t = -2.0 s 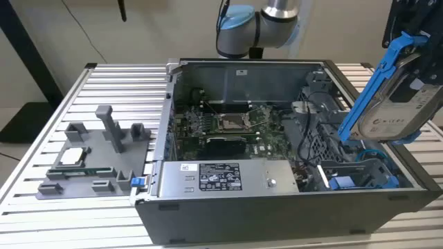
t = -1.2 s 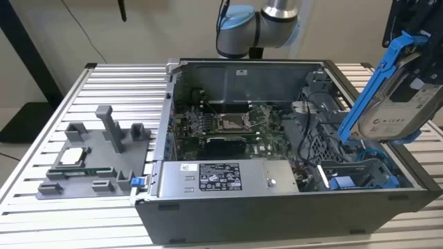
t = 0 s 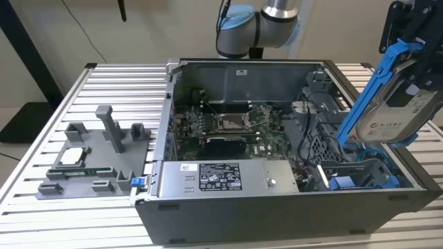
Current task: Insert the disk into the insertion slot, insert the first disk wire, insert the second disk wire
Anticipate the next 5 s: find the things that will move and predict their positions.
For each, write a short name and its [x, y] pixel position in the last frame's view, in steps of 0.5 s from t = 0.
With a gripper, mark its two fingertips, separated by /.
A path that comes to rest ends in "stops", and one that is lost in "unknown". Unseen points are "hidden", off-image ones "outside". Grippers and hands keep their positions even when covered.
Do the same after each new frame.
hard disk in blue caddy: [403, 100] [400, 104] [398, 108] [395, 111] [393, 114] [390, 118] [388, 122] [386, 125] [384, 128] [381, 131] [380, 133]
gripper: [388, 99]/[388, 99] [386, 102]/[386, 102] [383, 106]/[383, 106] [381, 109]/[381, 109] [379, 112]/[379, 112] [377, 114]/[377, 114] [375, 118]/[375, 118] [373, 120]/[373, 120] [371, 123]/[371, 123] [370, 127]/[370, 127] [369, 131]/[369, 131]

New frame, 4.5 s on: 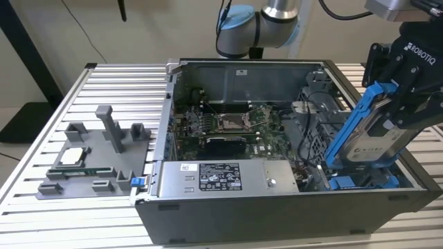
hard disk in blue caddy: [381, 131] [380, 133] [378, 135] [377, 137] [376, 139] [375, 140] [374, 142] [373, 144] [371, 147] [370, 149] [368, 151]
gripper: [370, 127]/[370, 127] [369, 131]/[369, 131] [367, 132]/[367, 132] [367, 134]/[367, 134] [367, 136]/[367, 136] [366, 137]/[366, 137] [365, 138]/[365, 138] [364, 140]/[364, 140] [361, 144]/[361, 144] [359, 147]/[359, 147] [358, 147]/[358, 147]

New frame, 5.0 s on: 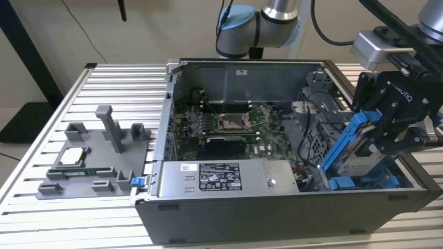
hard disk in blue caddy: [368, 151] [358, 165] [349, 180] [345, 185] stops
gripper: [358, 147]/[358, 147] [358, 147]/[358, 147] [350, 122]/[378, 165] [350, 121]/[378, 164] [350, 116]/[379, 159] [348, 111]/[375, 152] [347, 107]/[373, 147] [346, 105]/[371, 144] [345, 105]/[369, 144] stops

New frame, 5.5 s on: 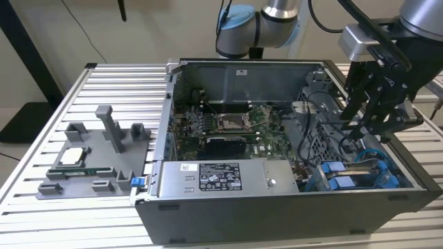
gripper: [343, 104]/[366, 143] [350, 127]/[350, 127] [350, 127]/[350, 127] [350, 127]/[350, 127] [350, 127]/[350, 127] [351, 129]/[351, 129] [353, 133]/[353, 133] [354, 137]/[354, 137] [356, 139]/[356, 139] [360, 143]/[360, 143] [361, 145]/[361, 145]

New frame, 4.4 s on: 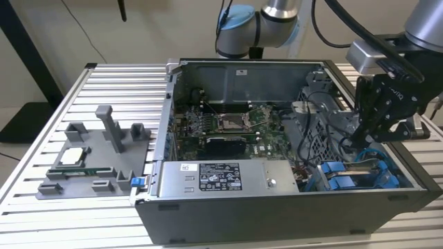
black disk wire: [341, 135] [341, 135] [342, 136] [342, 137] [343, 137] [344, 138] [346, 138] stops
gripper: [359, 142]/[359, 142] [361, 145]/[361, 145] [361, 145]/[361, 145] [361, 145]/[361, 145] [362, 146]/[362, 146] [364, 147]/[364, 147] [366, 150]/[366, 150] [367, 151]/[367, 151] stops

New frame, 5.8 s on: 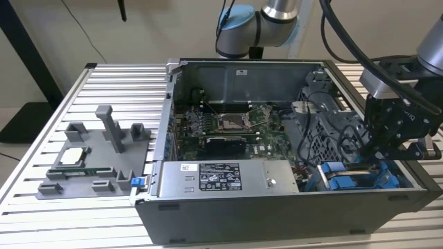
gripper: [368, 157]/[368, 157] [368, 158]/[368, 158] [369, 158]/[369, 158] [369, 158]/[369, 158] [369, 158]/[369, 158] [368, 160]/[368, 160] [367, 161]/[367, 161] [367, 161]/[367, 161] [358, 138]/[384, 178] [361, 134]/[388, 175] [365, 128]/[394, 168]

